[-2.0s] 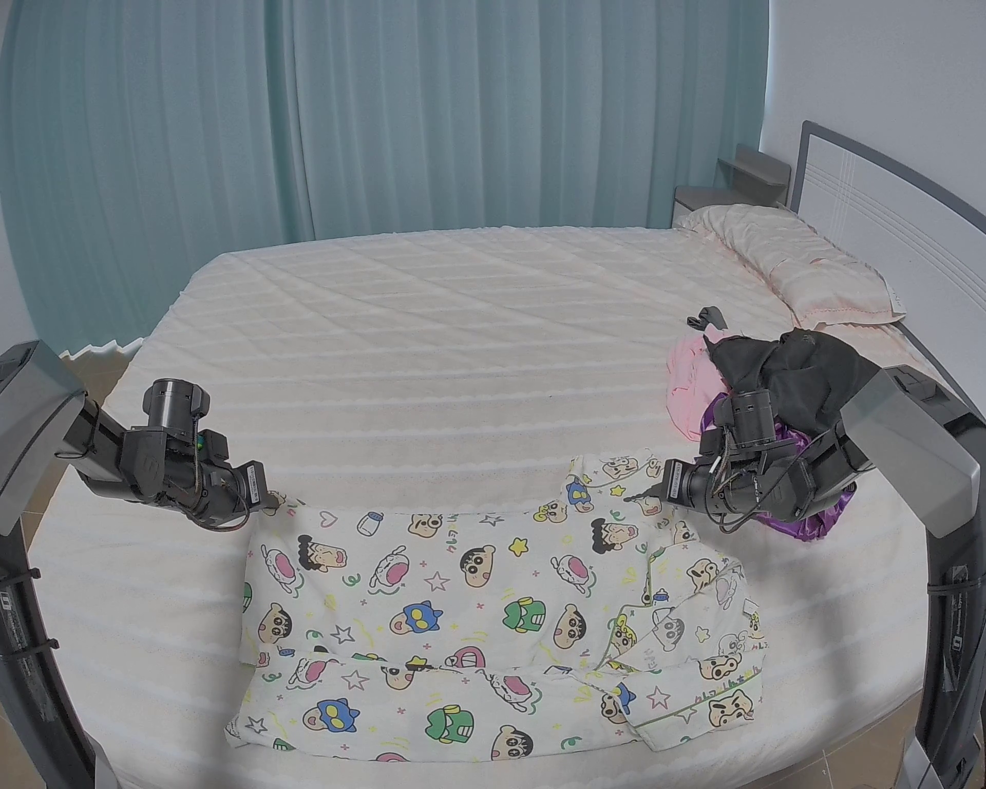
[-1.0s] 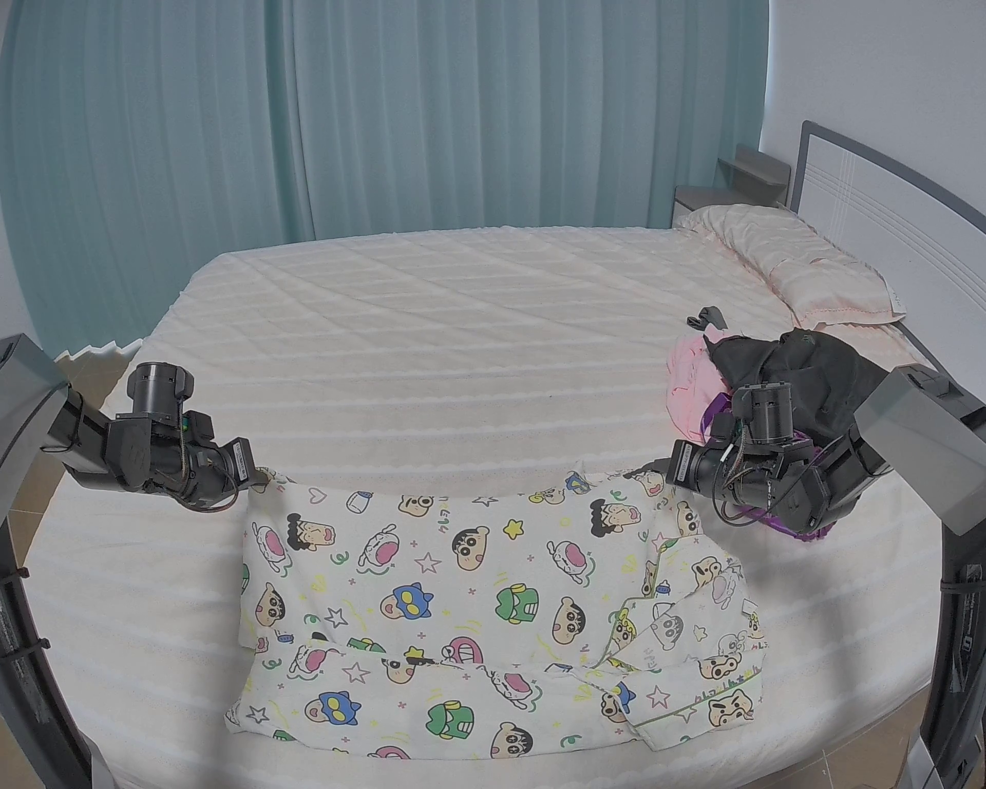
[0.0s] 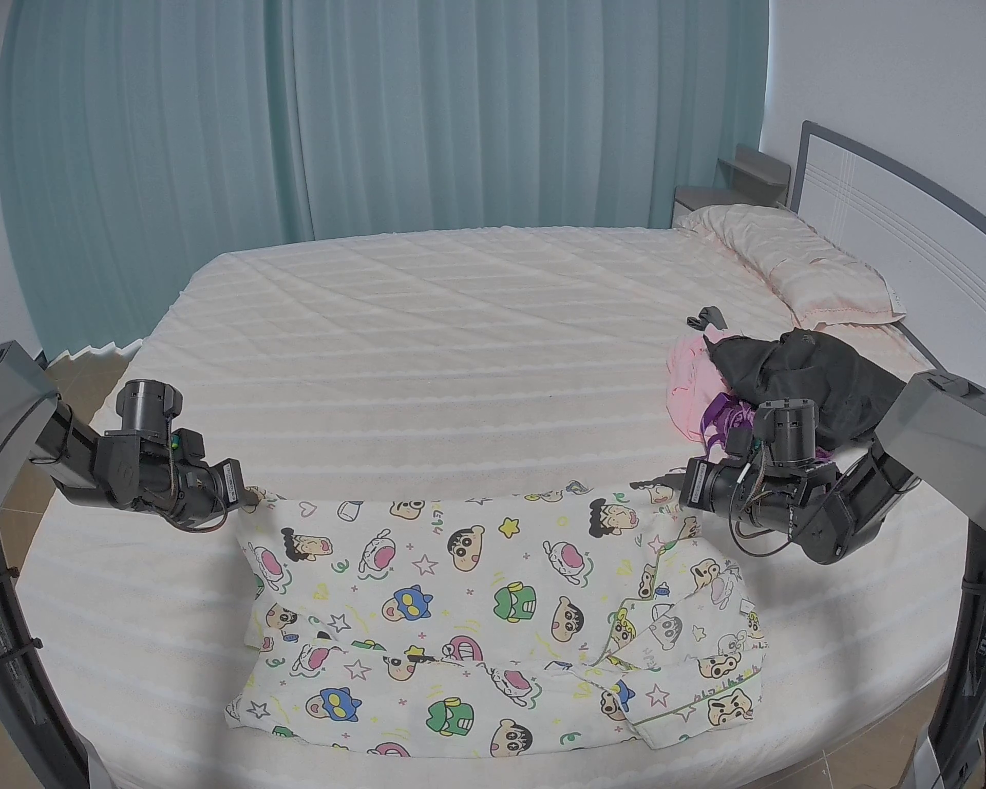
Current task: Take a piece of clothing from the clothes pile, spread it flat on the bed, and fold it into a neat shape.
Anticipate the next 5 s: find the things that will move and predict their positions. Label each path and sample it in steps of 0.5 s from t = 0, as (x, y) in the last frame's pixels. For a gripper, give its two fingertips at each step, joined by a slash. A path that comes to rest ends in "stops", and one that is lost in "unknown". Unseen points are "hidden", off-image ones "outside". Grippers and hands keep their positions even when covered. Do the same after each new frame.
white cartoon-print pajama top: (498, 620) (499, 642) (499, 659) stops
robot's left gripper: (252, 502)/(255, 501) (249, 519)/(252, 519) (252, 585)/(255, 584) (233, 612)/(278, 608) (203, 608)/(245, 582) (202, 618)/(240, 589) (204, 629)/(242, 599) (205, 632)/(243, 602) (206, 639)/(244, 610) (212, 647)/(248, 618) (213, 650)/(249, 620)
robot's right gripper: (669, 477)/(672, 478) (678, 522)/(681, 522) (686, 597)/(688, 596) (669, 622)/(713, 619) (689, 610)/(737, 621) (683, 600)/(730, 614) (714, 611)/(717, 612) (716, 621)/(739, 628) (719, 562)/(764, 579) (648, 546)/(700, 561) (649, 571)/(698, 592)

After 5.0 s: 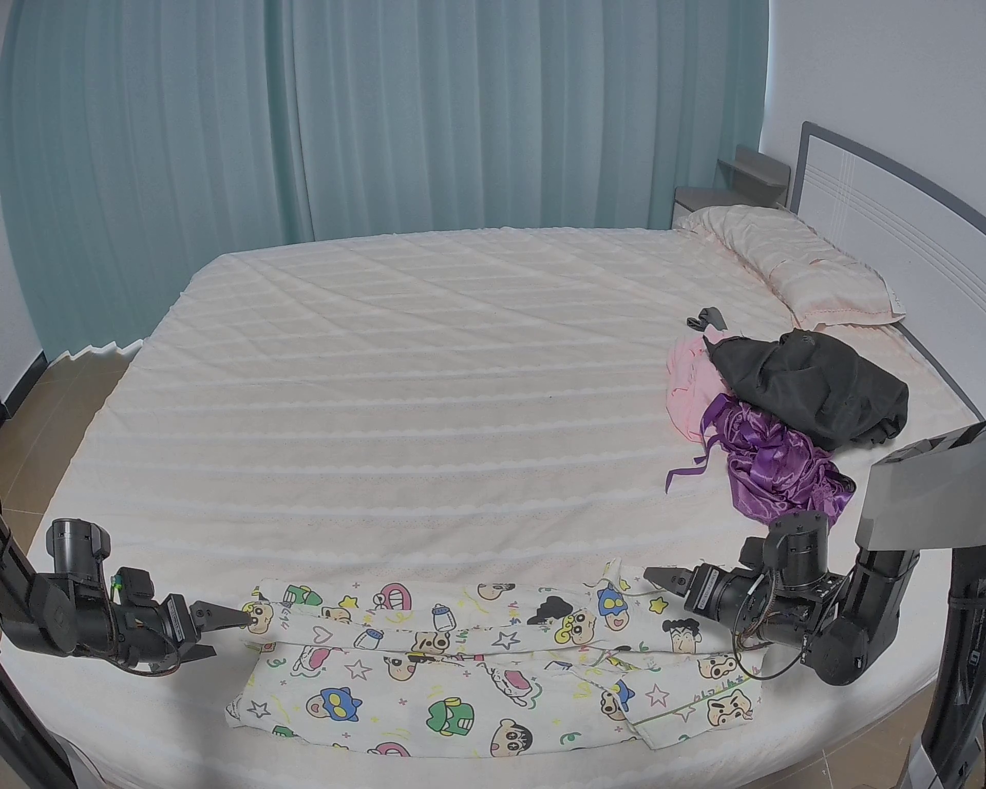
robot's left gripper: (213, 650)/(249, 620) (211, 646)/(248, 616) (210, 591)/(254, 561) (242, 608)/(290, 583) (264, 609)/(275, 604) (263, 599)/(267, 598) (265, 538)/(268, 537) (274, 488)/(277, 486) (259, 533)/(262, 532) (251, 610)/(254, 610) (257, 640)/(261, 640)
robot's right gripper: (649, 571)/(698, 592) (672, 549)/(719, 572) (686, 573)/(733, 595) (682, 578)/(729, 599) (678, 571)/(726, 592) (642, 567)/(700, 579) (630, 582)/(692, 587) (629, 582)/(691, 588) (630, 585)/(691, 591) (632, 585)/(694, 592) (677, 588)/(737, 601)

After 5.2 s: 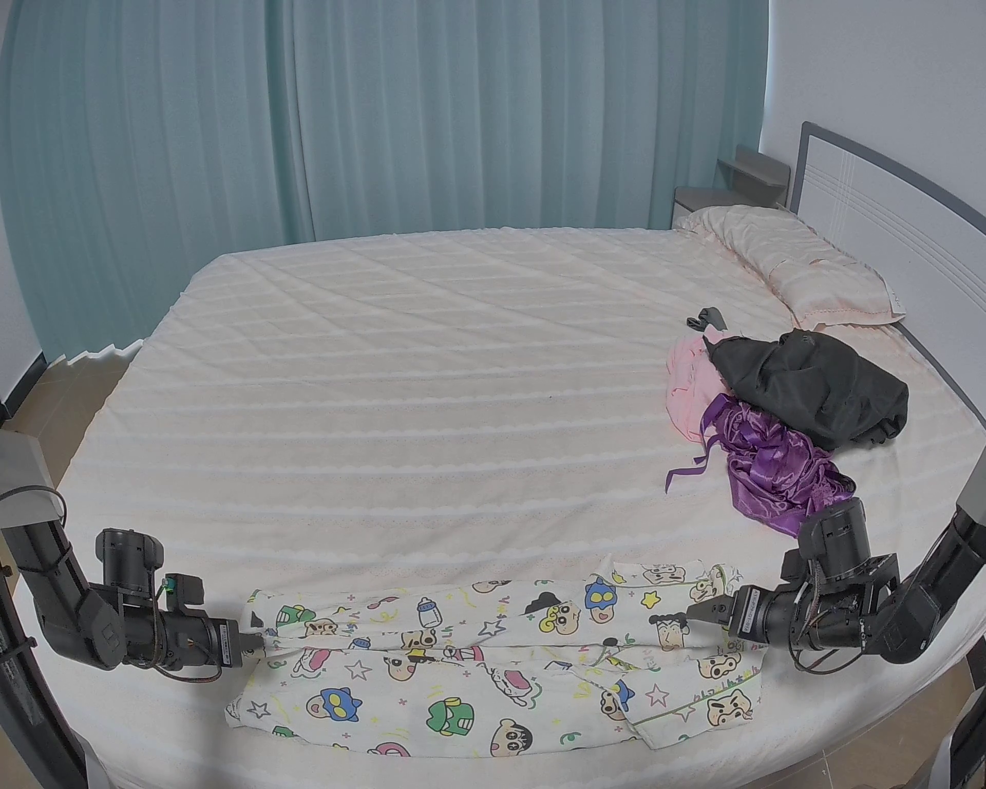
white cartoon-print pajama top: (501, 663) (499, 654) (496, 646) (494, 638) (491, 629) (496, 655) (499, 664) stops
robot's left gripper: (258, 640)/(261, 641) (257, 639)/(261, 639) (251, 590)/(254, 589) (250, 507)/(252, 505) (249, 492)/(252, 490) (252, 551)/(255, 549) (253, 609)/(256, 608) (235, 636)/(267, 627) (197, 641)/(245, 617) (186, 622)/(222, 580) (212, 575)/(250, 535)
robot's right gripper: (690, 610)/(749, 627) (682, 609)/(718, 621) (709, 583)/(712, 585) (718, 532)/(720, 534) (719, 528)/(722, 530) (723, 585)/(725, 587) (725, 624)/(728, 625) (708, 623)/(760, 640) (704, 568)/(760, 591) (654, 611)/(715, 629) (665, 631)/(725, 648)

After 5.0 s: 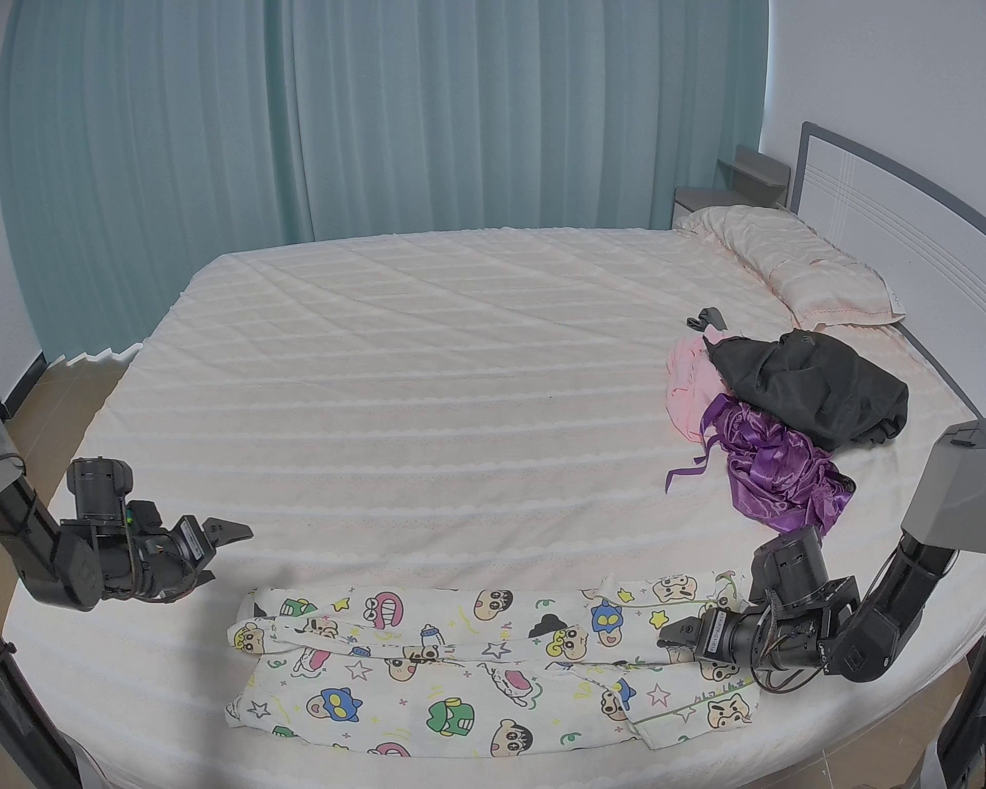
robot's left gripper: (212, 575)/(250, 535) (244, 599)/(289, 571) (269, 587)/(272, 586) (258, 567)/(261, 565) (237, 581)/(279, 547) (257, 580)/(277, 566) (261, 561)/(263, 559) (248, 570)/(273, 551) (220, 594)/(265, 567) (236, 633)/(290, 623) (262, 640)/(309, 635)
robot's right gripper: (665, 631)/(725, 648) (665, 635)/(725, 652) (665, 635)/(725, 651) (665, 633)/(725, 650) (665, 633)/(725, 650) (664, 633)/(725, 650) (665, 633)/(725, 650) (665, 631)/(725, 648) (681, 616)/(739, 636) (710, 599)/(766, 623) (713, 603)/(769, 626)

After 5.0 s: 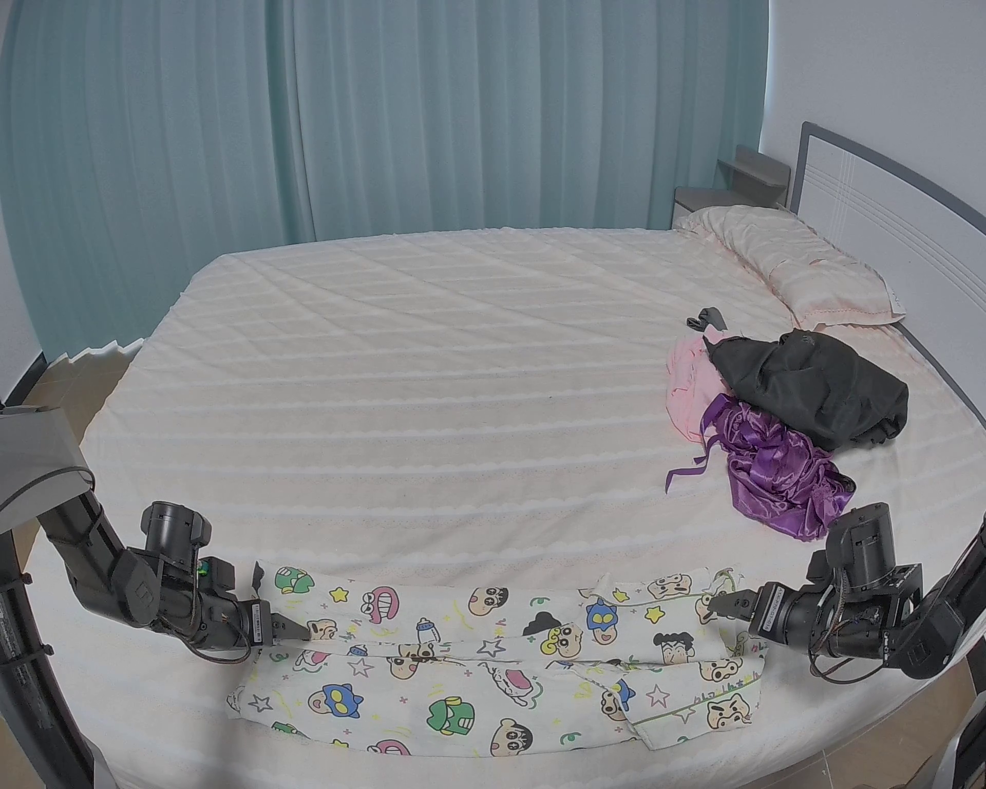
white cartoon-print pajama top: (495, 663) (493, 663) (459, 656) (420, 652) (410, 649) (447, 649) (484, 655) (499, 659) (502, 661) (502, 661) (503, 642)
robot's left gripper: (262, 640)/(309, 635) (279, 635)/(284, 635) (223, 610)/(228, 610) (148, 575)/(152, 574) (184, 572)/(188, 571) (310, 596)/(317, 594) (518, 618)/(526, 616) (571, 619)/(594, 613) (538, 621)/(645, 587) (390, 646)/(480, 604) (304, 703)/(369, 658)

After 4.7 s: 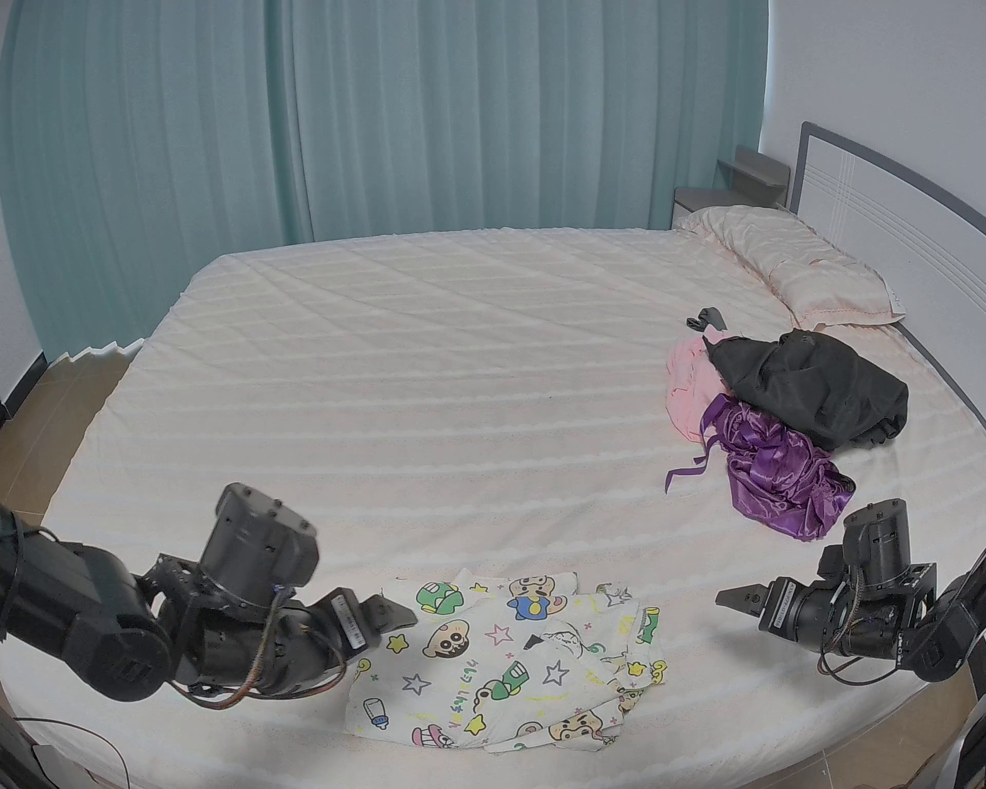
white cartoon-print pajama top: (502, 661) (504, 629) (509, 622) (528, 619) (544, 624) (544, 626) stops
robot's left gripper: (340, 666)/(416, 620) (300, 710)/(362, 664) (301, 701)/(353, 643) (300, 699)/(349, 638) (302, 704)/(351, 644) (302, 707)/(352, 647) (303, 708)/(353, 649) (304, 710)/(354, 651) stops
robot's right gripper: (721, 597)/(774, 621) (718, 601)/(773, 625) (691, 607)/(748, 626) (635, 602)/(698, 604) (600, 597)/(663, 586) (581, 603)/(618, 596) (636, 638)/(640, 637) (659, 688)/(669, 684) (647, 666)/(711, 655) (636, 580)/(695, 599) (617, 569)/(673, 595)

